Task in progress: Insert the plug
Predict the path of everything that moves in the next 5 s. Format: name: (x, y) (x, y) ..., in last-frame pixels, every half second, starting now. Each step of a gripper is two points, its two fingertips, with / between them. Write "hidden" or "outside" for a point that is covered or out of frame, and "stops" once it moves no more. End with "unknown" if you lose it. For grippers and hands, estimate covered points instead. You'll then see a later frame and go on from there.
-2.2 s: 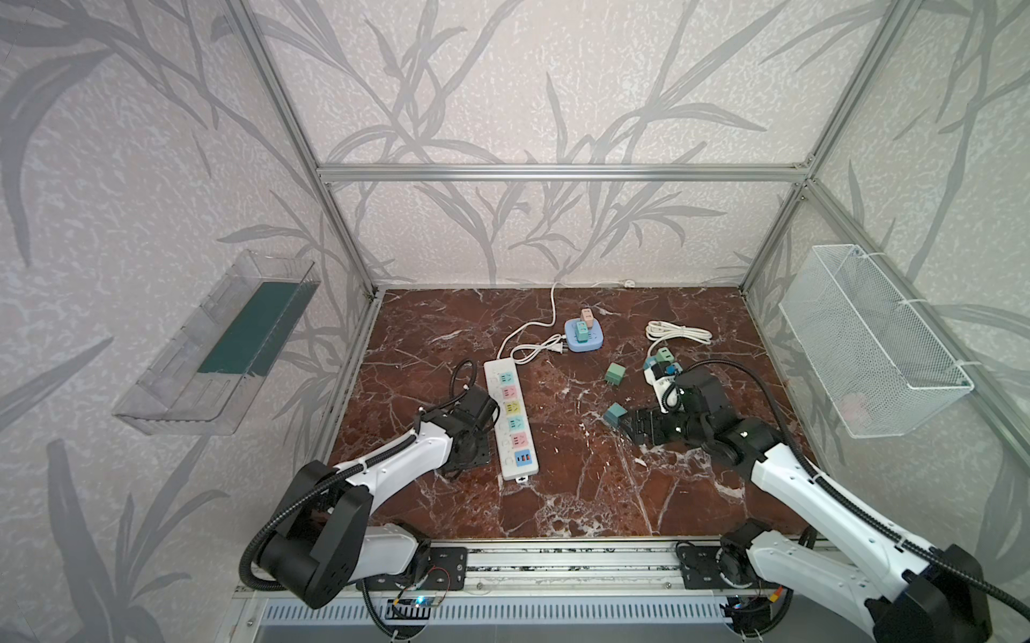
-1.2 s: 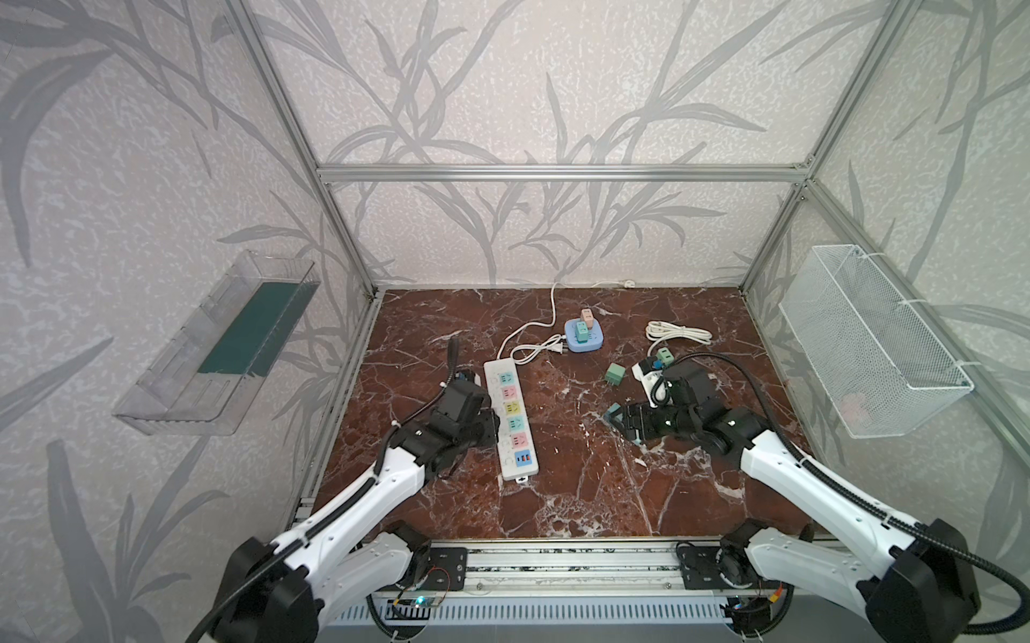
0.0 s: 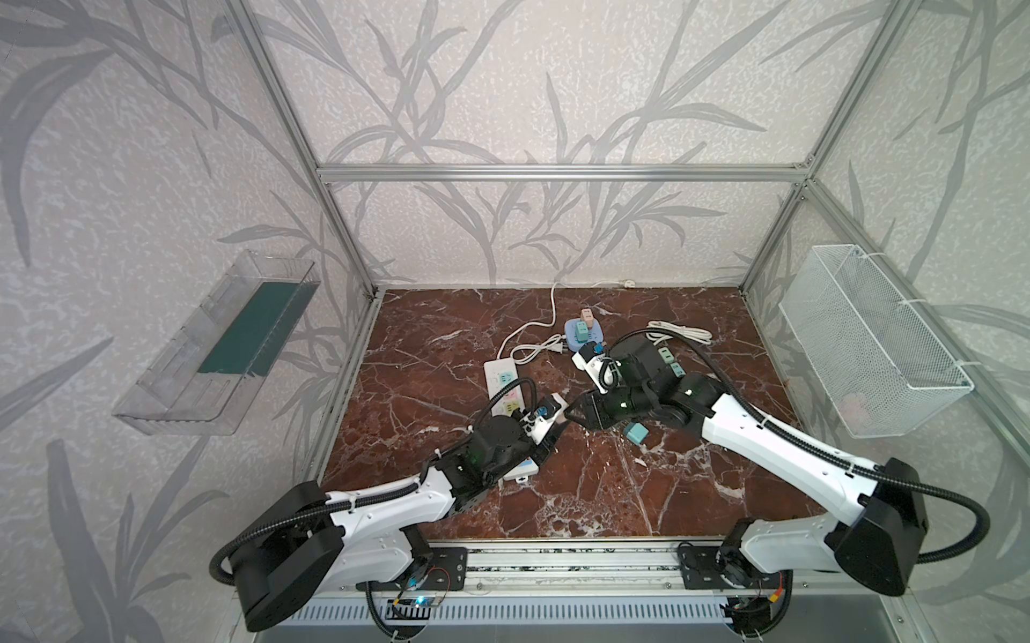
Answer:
robot's left gripper: (559, 409)/(570, 422) (557, 413)/(568, 427) (559, 412)/(570, 426) (560, 411)/(571, 425) (519, 401)/(540, 410) (444, 408)/(470, 399) (436, 420)/(466, 409) (422, 424)/(454, 413) stops
robot's right gripper: (565, 415)/(576, 410) (556, 414)/(565, 410) (558, 416)/(569, 411) (558, 419)/(564, 416) (545, 390)/(553, 386) (505, 382)/(513, 379) (497, 374)/(506, 370) (498, 375)/(507, 373) stops

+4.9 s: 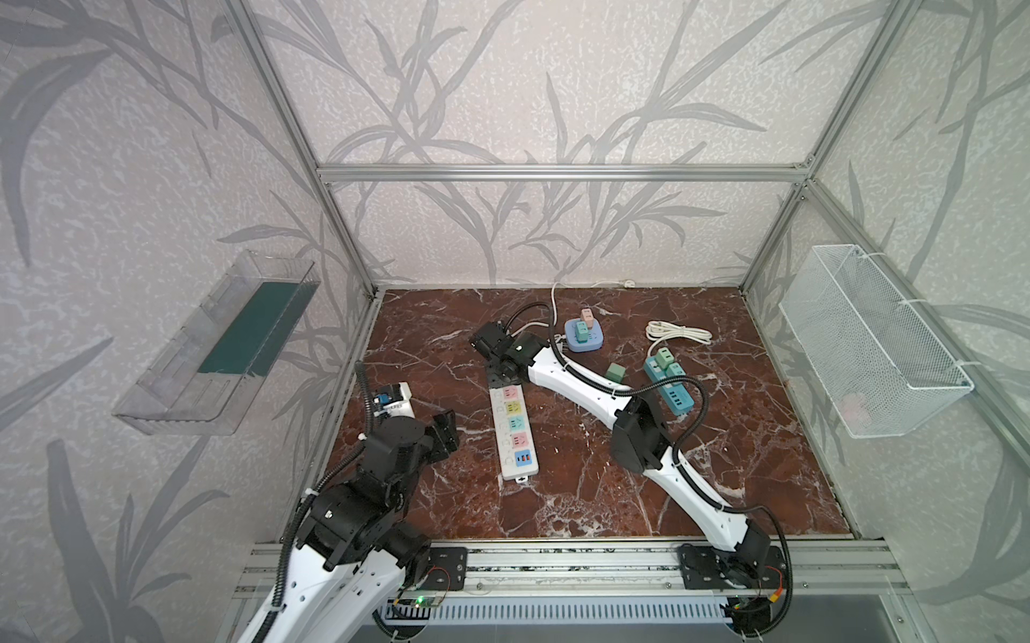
teal plug: hidden hidden hidden (615, 415) (615, 415) (615, 415) (615, 415) hidden hidden hidden (592, 415)
robot's left gripper: (422, 423)/(454, 412) (429, 421)/(460, 412) (435, 421)/(466, 413) (432, 419)/(464, 412) (458, 405)/(486, 403) (498, 342)/(525, 341) (522, 347)/(546, 344) stops
robot's right gripper: (498, 376)/(509, 373) (497, 375)/(517, 368) (502, 366)/(521, 359) (503, 369)/(521, 362) (526, 364)/(549, 356) (628, 405)/(653, 407) (618, 412)/(642, 414) (609, 414)/(631, 416) (585, 417)/(606, 418) (582, 407)/(603, 407) (581, 410)/(600, 410)

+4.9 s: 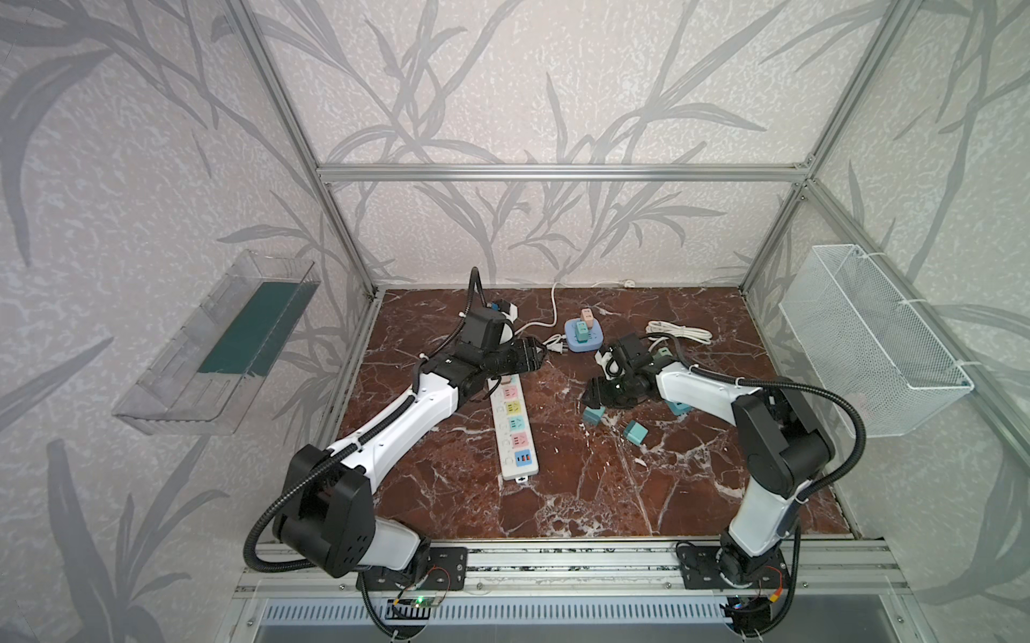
teal plug: (592, 415) hidden (575, 420) (573, 420) (573, 420) hidden hidden hidden hidden (578, 397) (585, 397)
robot's left gripper: (525, 353)/(546, 350) (526, 354)/(547, 350) (527, 355)/(548, 351) (532, 363)/(553, 363) (573, 394)/(592, 408) (569, 415)/(585, 431) (565, 411)/(582, 427) (566, 416)/(580, 429) (566, 412)/(577, 422) (572, 390)/(582, 403) (581, 389)/(590, 404)
robot's right gripper: (582, 402)/(602, 402) (573, 425)/(592, 425) (565, 414)/(583, 415) (580, 403)/(598, 404) (627, 413)/(651, 416) (627, 415)/(651, 418) (624, 414)/(648, 416) (621, 412)/(644, 414) (622, 409)/(643, 411) (612, 406)/(630, 406) (587, 393)/(604, 389)

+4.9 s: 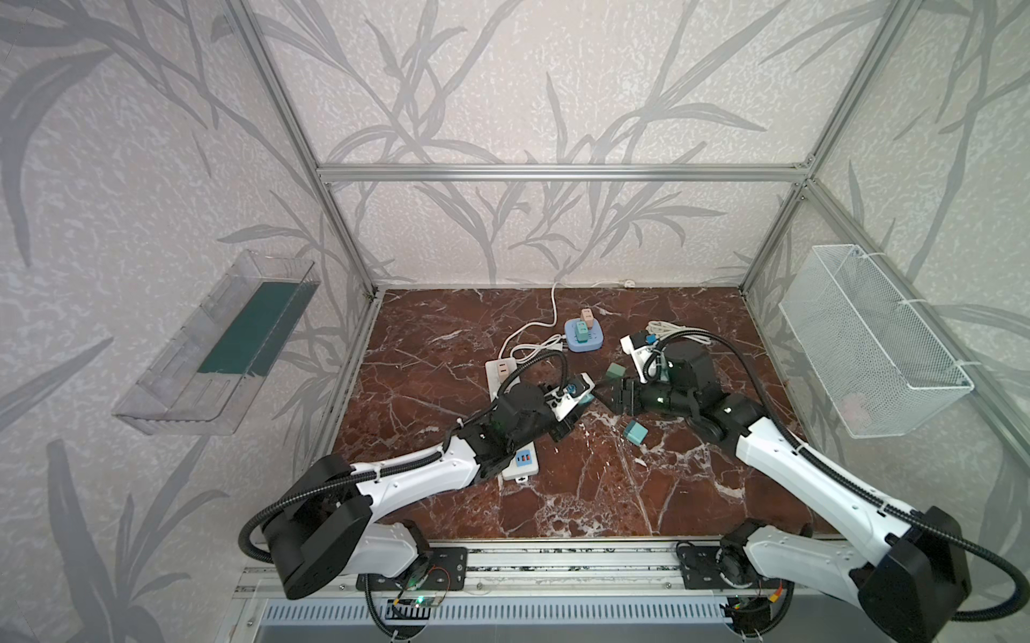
teal plug: (584, 397) (587, 397) (584, 392) (572, 380) (513, 383) hidden hidden hidden hidden hidden hidden
robot's left gripper: (581, 389)/(590, 403) (581, 393)/(590, 408) (578, 386)/(594, 406) (499, 327)/(530, 331) (414, 336)/(437, 319) (402, 338)/(420, 319) (403, 335)/(418, 316) stops
robot's right gripper: (591, 391)/(608, 387) (579, 397)/(586, 395) (582, 396)/(589, 394) (570, 379)/(579, 376) (513, 378)/(523, 375) (507, 385)/(516, 382) stops

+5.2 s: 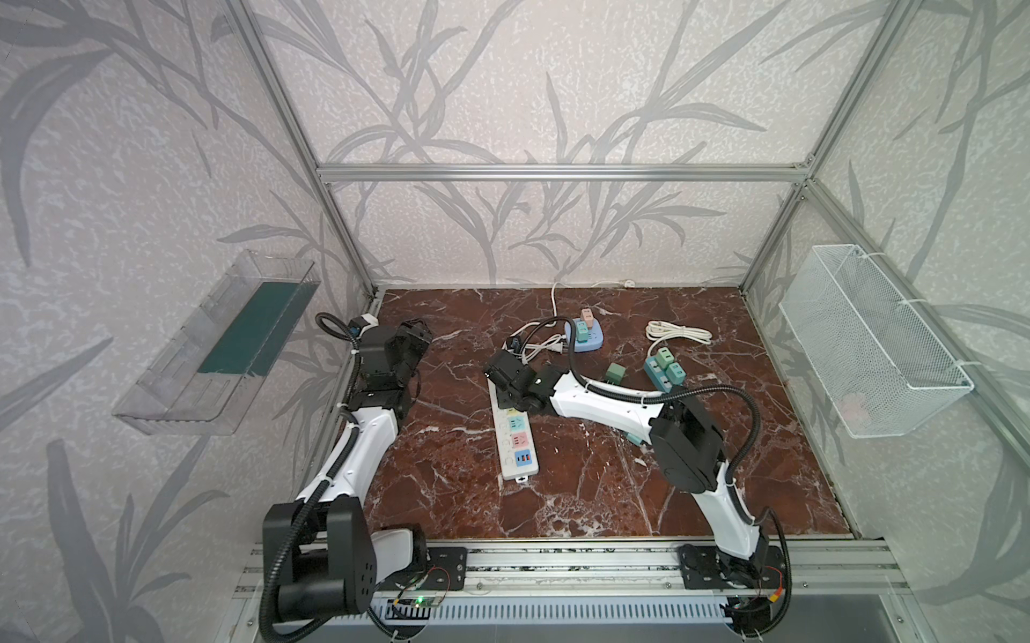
robot's left gripper: (412, 336)/(421, 321) (423, 344)/(431, 328) (425, 345)/(433, 330) (426, 344)/(433, 329) (426, 344)/(434, 330) (426, 344)/(433, 330) (424, 343)/(433, 327) (424, 341)/(433, 325) (424, 341)/(432, 325) (443, 335)/(453, 320) (506, 339)/(520, 330)
robot's right gripper: (508, 387)/(518, 385) (505, 381)/(514, 379) (503, 383)/(512, 382) (504, 385)/(513, 383) (503, 387)/(512, 385) (502, 387)/(512, 386) (502, 387)/(521, 381) (508, 375)/(525, 370) (508, 378)/(525, 375) (565, 360)/(590, 354) (627, 417)/(656, 417)

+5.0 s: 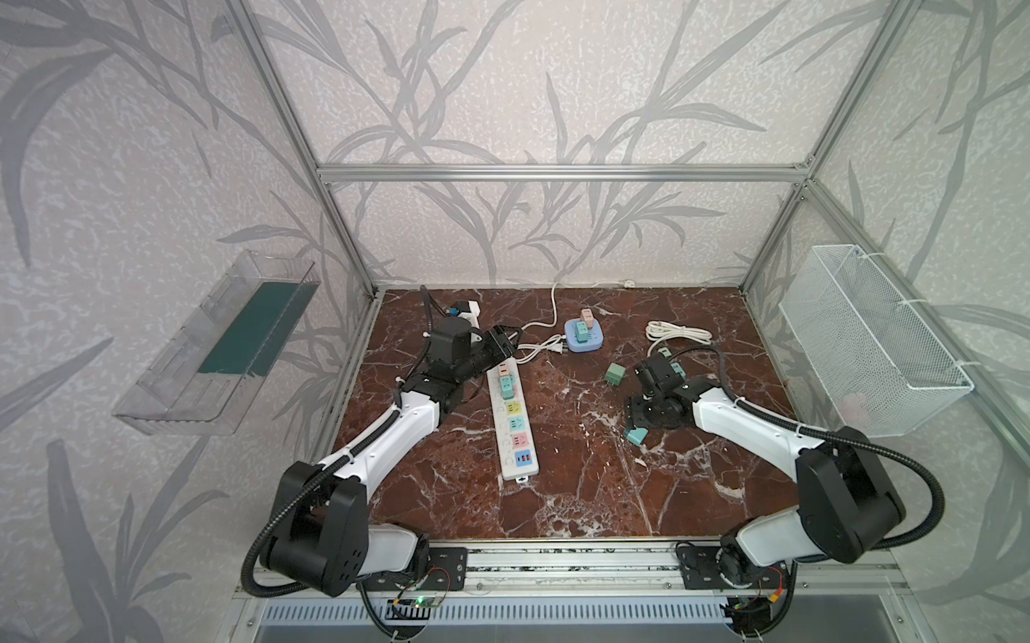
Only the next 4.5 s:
teal plug: (636, 432) hidden hidden hidden hidden (573, 432) (573, 432) hidden hidden hidden
robot's left gripper: (506, 339)/(520, 330) (509, 342)/(523, 334) (508, 341)/(523, 333) (505, 338)/(520, 331) (503, 336)/(519, 329) (503, 336)/(518, 329) (536, 347)/(555, 344) (575, 401)/(599, 418) (561, 424)/(583, 442) (565, 434)/(581, 447)
robot's right gripper: (627, 417)/(656, 417) (608, 427)/(636, 424) (612, 446)/(629, 441) (566, 447)/(578, 438) (575, 455)/(594, 439) (586, 430)/(608, 419) (616, 393)/(636, 394) (625, 393)/(646, 400) stops

